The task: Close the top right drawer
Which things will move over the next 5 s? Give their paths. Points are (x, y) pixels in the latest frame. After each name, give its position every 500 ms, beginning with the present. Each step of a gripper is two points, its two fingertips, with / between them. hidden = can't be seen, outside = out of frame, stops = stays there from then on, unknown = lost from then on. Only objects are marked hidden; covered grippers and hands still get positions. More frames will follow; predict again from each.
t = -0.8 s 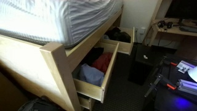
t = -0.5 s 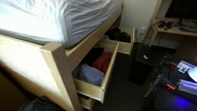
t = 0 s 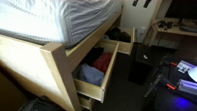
black robot gripper: (134, 6)/(145, 7) (134, 19)/(146, 21) (134, 25)/(145, 27) (134, 30)/(144, 32) (134, 29)/(144, 32) (141, 34)/(148, 36) (142, 37)/(148, 39) (140, 42)/(146, 44) (139, 44)/(145, 46) (137, 44)/(143, 46) (135, 44)/(140, 46)

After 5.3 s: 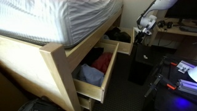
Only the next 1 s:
wooden drawer with dark clothes: (118, 40) (111, 38) (104, 36)
black robot gripper: (134, 44)/(138, 46) (126, 38)/(129, 41) (119, 32)/(120, 37)

